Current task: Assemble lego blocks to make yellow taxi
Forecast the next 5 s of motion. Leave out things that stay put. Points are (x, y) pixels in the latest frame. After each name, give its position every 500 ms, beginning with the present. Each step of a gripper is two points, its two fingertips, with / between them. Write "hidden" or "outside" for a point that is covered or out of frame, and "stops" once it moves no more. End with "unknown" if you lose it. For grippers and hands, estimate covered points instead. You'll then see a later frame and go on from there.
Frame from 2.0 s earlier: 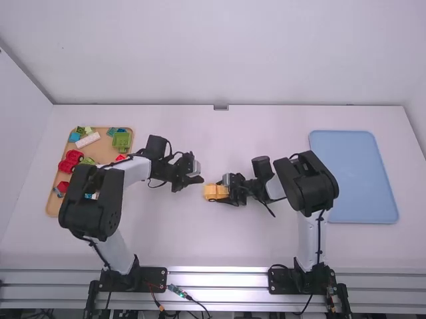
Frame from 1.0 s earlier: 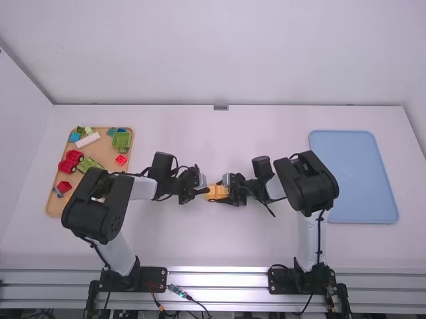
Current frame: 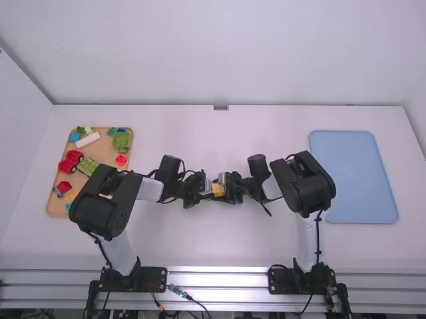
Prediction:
robot's left gripper: (214, 196)/(214, 196) (214, 200)/(214, 200) (214, 191)/(214, 191) (209, 186)/(209, 186) (213, 187)/(213, 187) (213, 186)/(213, 186) (208, 178)/(208, 178) (211, 181)/(211, 181) (209, 188)/(209, 188) (211, 189)/(211, 189) (215, 188)/(215, 188)

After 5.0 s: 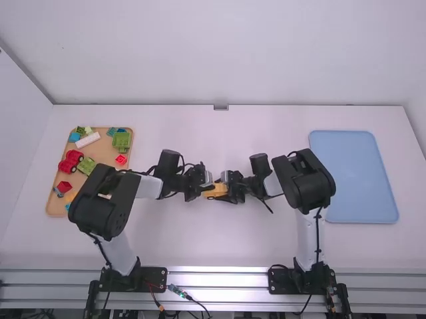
robot's left gripper: (215, 188)/(215, 188) (215, 187)/(215, 187) (214, 187)/(214, 187) (191, 161)/(191, 161) (166, 156)/(185, 173) (167, 139)/(189, 153) (100, 141)/(129, 136) (51, 160)/(83, 152) (56, 190)/(81, 173) (61, 206)/(79, 183) (63, 206)/(77, 182)
robot's right gripper: (215, 197)/(215, 183) (215, 197)/(215, 182) (215, 197)/(215, 183) (218, 195)/(218, 180) (216, 198)/(217, 177) (226, 197)/(232, 174) (231, 182)/(242, 158) (229, 171)/(241, 147) stops

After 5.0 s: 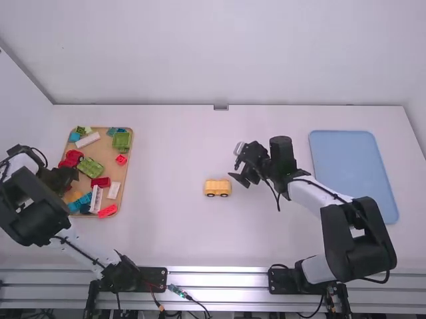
robot's left gripper: (63, 206)/(77, 182) (70, 201)/(79, 178) (72, 203)/(77, 181) (70, 207)/(76, 182) (73, 206)/(78, 184) (73, 207)/(76, 186) (68, 210)/(73, 190) (68, 210)/(73, 191) (71, 208)/(75, 193) (74, 205)/(76, 197) (74, 205)/(76, 196)

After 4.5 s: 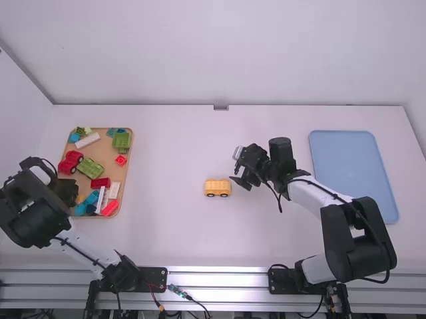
yellow lego brick: (76, 197) (75, 197) (75, 197) (75, 196) (75, 196) (76, 196) (77, 196) (77, 196) (77, 195) (96, 181) (115, 166)
robot's left gripper: (74, 205)/(76, 197) (74, 205)/(76, 196) (62, 196)/(65, 185) (64, 195)/(72, 178) (69, 199)/(78, 182) (73, 201)/(80, 188) (72, 200)/(78, 190) (74, 200)/(78, 193) (73, 199)/(77, 193) (64, 185)/(68, 178) (102, 169)/(107, 164)

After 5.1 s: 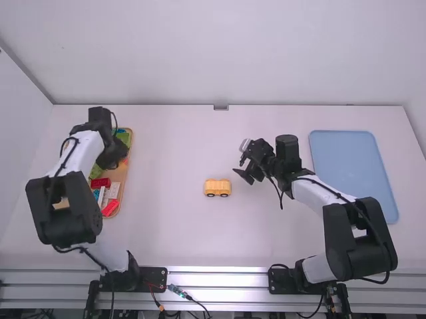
yellow lego brick: (118, 163) (147, 164) (176, 165) (188, 172) (190, 183) (188, 186) stops
robot's left gripper: (113, 164)/(118, 160) (158, 161)/(165, 162) (182, 159)/(185, 164) (194, 168)/(194, 175) (189, 180)/(190, 186) (188, 182)/(189, 188) (191, 180)/(191, 187) (191, 180)/(191, 192) (187, 175)/(189, 199) (186, 174)/(187, 197) (186, 167)/(185, 191)
robot's right gripper: (234, 168)/(247, 145) (236, 168)/(250, 145) (249, 169)/(264, 148) (242, 186)/(249, 162) (241, 190)/(245, 165) (241, 190)/(245, 165) (240, 190)/(245, 165) (240, 190)/(245, 165) (241, 191)/(245, 166) (241, 191)/(245, 166) (232, 196)/(235, 170)

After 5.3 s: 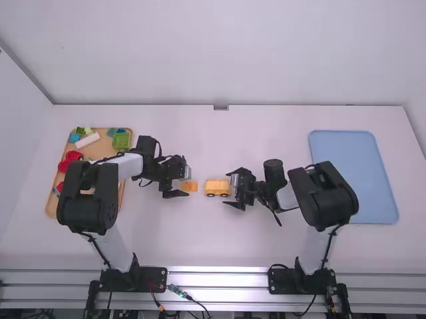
robot's left gripper: (190, 169)/(189, 194) (191, 170)/(190, 195) (192, 176)/(191, 201) (191, 170)/(193, 193) (192, 171)/(193, 193) (191, 175)/(191, 191) (191, 175)/(191, 188) (191, 179)/(191, 189) (192, 179)/(192, 187) (191, 179)/(192, 186) (191, 176)/(192, 182)
robot's right gripper: (223, 201)/(226, 175) (217, 197)/(218, 174) (211, 201)/(211, 177) (210, 200)/(212, 178) (212, 199)/(214, 178) stops

